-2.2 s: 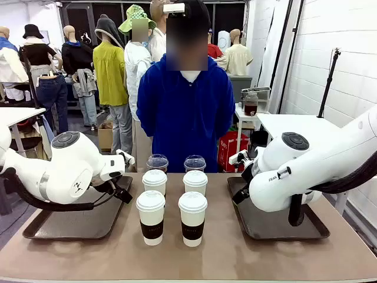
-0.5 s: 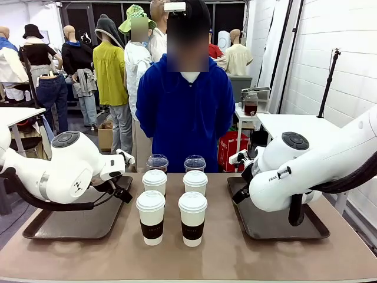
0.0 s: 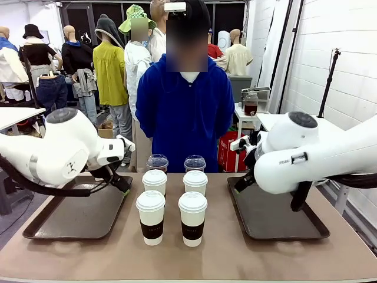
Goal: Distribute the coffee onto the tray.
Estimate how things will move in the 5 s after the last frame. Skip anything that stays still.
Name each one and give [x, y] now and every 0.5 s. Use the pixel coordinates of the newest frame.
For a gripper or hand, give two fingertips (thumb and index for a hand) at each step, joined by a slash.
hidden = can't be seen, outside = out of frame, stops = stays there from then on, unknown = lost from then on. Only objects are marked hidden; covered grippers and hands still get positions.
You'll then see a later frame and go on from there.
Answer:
hand on the left: outside outside outside outside outside outside [145, 167]/[138, 171] [151, 174]/[140, 180] [159, 183]/[142, 192] [166, 192]/[145, 203] [165, 191]/[143, 203]
robot's left gripper: [129, 195]/[113, 183] [127, 178]/[110, 165] [124, 175]/[107, 162] [121, 168]/[108, 155] [122, 165]/[111, 153] [121, 162]/[111, 151] stops
robot's right gripper: [253, 180]/[236, 191] [259, 164]/[243, 176] [259, 160]/[244, 173] [257, 153]/[246, 166] [260, 150]/[252, 162] [263, 151]/[254, 164] [265, 152]/[257, 164] [266, 152]/[257, 164] [267, 149]/[258, 161] stops

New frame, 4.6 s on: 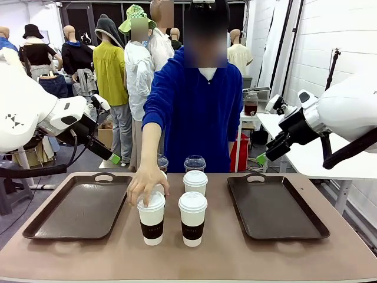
white paper cup with black sleeve: [151, 218] [149, 214] [138, 205] [115, 191] [91, 176] [77, 168] stops
hand on the left: [167, 194]/[145, 206] [164, 190]/[143, 202] [152, 183]/[131, 194] [126, 170]/[107, 177] [100, 157]/[83, 160] [87, 151]/[69, 149] [93, 154]/[72, 146] [112, 154]/[100, 142] [141, 161]/[134, 160] [161, 166]/[156, 172] [167, 169]/[163, 176]
robot's right gripper: [267, 148]/[258, 160] [267, 148]/[258, 160] [267, 148]/[258, 160] [267, 142]/[261, 154] [267, 145]/[266, 156] [265, 151]/[265, 161] [265, 150]/[265, 161] [252, 158]/[253, 167] [243, 164]/[246, 173] [233, 169]/[235, 177] [232, 169]/[233, 177]

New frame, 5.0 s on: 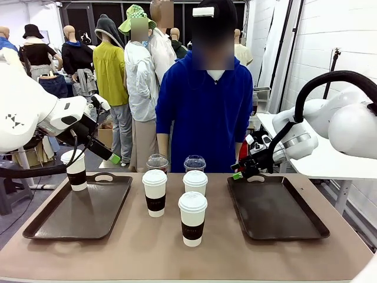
white paper cup with black sleeve: [193, 218] [193, 218] [193, 218] [193, 218] [192, 217] [173, 180] [141, 127] [97, 153] [69, 178] [64, 184] [64, 185]
hand on the left: [167, 169]/[163, 176] [151, 166]/[145, 172] [151, 142]/[140, 152] [185, 165]/[169, 180] [203, 189]/[190, 204] [180, 154]/[167, 165] [148, 103]/[129, 108] [105, 131]/[87, 135] [81, 160]/[59, 160] [88, 166]/[56, 156] [119, 164]/[93, 156]
robot's right gripper: [232, 169]/[233, 177] [231, 169]/[233, 178] [222, 173]/[223, 181] [212, 174]/[213, 182] [205, 174]/[207, 182] [202, 175]/[204, 183] [199, 174]/[201, 183] [197, 175]/[199, 183] [195, 175]/[197, 183] [192, 175]/[193, 182] [190, 176]/[191, 182]

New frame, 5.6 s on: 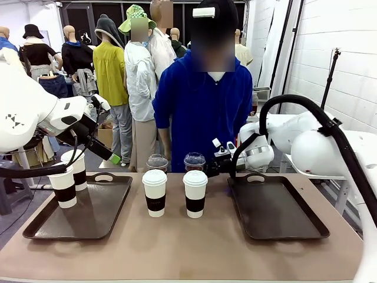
white paper cup with black sleeve: [195, 193] [195, 193] [195, 193] [195, 193] [195, 193] [195, 193] [195, 188] [195, 175] [195, 163] [157, 162] [120, 161]
clear plastic cup of iced coffee: [194, 172] [214, 162] [231, 163] [246, 167] [253, 177] [257, 190] [259, 199] [259, 201] stops
hand on the left: [170, 157]/[166, 163] outside outside outside [169, 153]/[167, 160] [173, 151]/[169, 156] [180, 147]/[175, 151] [191, 142]/[183, 147] [202, 137]/[192, 142] [167, 142]/[152, 142] [131, 146]/[112, 142]
robot's right gripper: [193, 168]/[194, 175] [211, 157]/[212, 163] [230, 155]/[231, 161] [244, 161]/[246, 168] [250, 171]/[253, 178] [253, 185]/[258, 193] [255, 194]/[260, 203] [255, 197]/[260, 206] [255, 199]/[262, 209] [260, 201]/[266, 211] [271, 207]/[277, 216]

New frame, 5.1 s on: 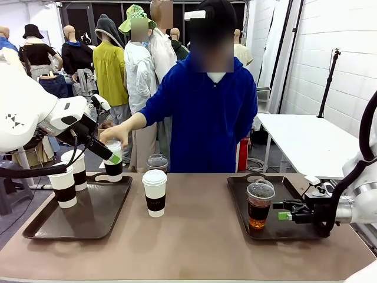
white paper cup with black sleeve: [112, 160] [106, 169] stops
hand on the left: [124, 147]/[104, 142] [118, 156]/[100, 149] [148, 153]/[128, 148] outside outside outside outside outside outside [159, 157]/[156, 164] [158, 156]/[155, 164]
hand on the right: outside outside outside outside outside outside outside outside outside [223, 158]/[224, 166] [232, 130]/[235, 137]
robot's right gripper: [273, 207]/[278, 216] [274, 207]/[279, 216] [274, 207]/[279, 216] [274, 207]/[279, 215] [275, 191]/[281, 200] [267, 180]/[275, 189] [257, 173]/[263, 182] [257, 173]/[263, 182] [251, 172]/[257, 180] [234, 169]/[238, 177] [223, 171]/[226, 179]

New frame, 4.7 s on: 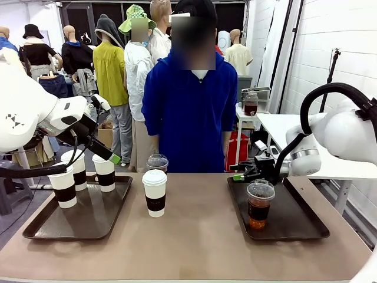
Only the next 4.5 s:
white paper cup with black sleeve: [155, 192] [155, 192] [155, 192] [155, 192] [156, 191] [162, 187] [177, 144] [158, 119] [115, 105] [55, 135]
hand on the left: [159, 157]/[156, 164] [158, 156]/[154, 163] [160, 156]/[156, 163] [161, 155]/[158, 163] [162, 150]/[158, 157] [163, 129]/[156, 136] [176, 113]/[173, 121] [160, 101]/[152, 107] [123, 92]/[105, 93] [68, 115]/[46, 116]
hand on the right: [223, 158]/[224, 166] [238, 112]/[243, 118] [187, 139]/[183, 143] [159, 158]/[156, 167] [150, 167]/[153, 184] [156, 162]/[158, 177] [178, 121]/[172, 128] [199, 124]/[194, 129] [219, 156]/[221, 164] [226, 158]/[230, 167]
robot's right gripper: [229, 169]/[233, 178] [218, 173]/[221, 181] [203, 174]/[204, 182] [192, 171]/[192, 179] [195, 169]/[196, 177] [212, 165]/[213, 172] [213, 165]/[214, 171] [213, 165]/[214, 171] [213, 165]/[214, 171] [208, 167]/[209, 174]

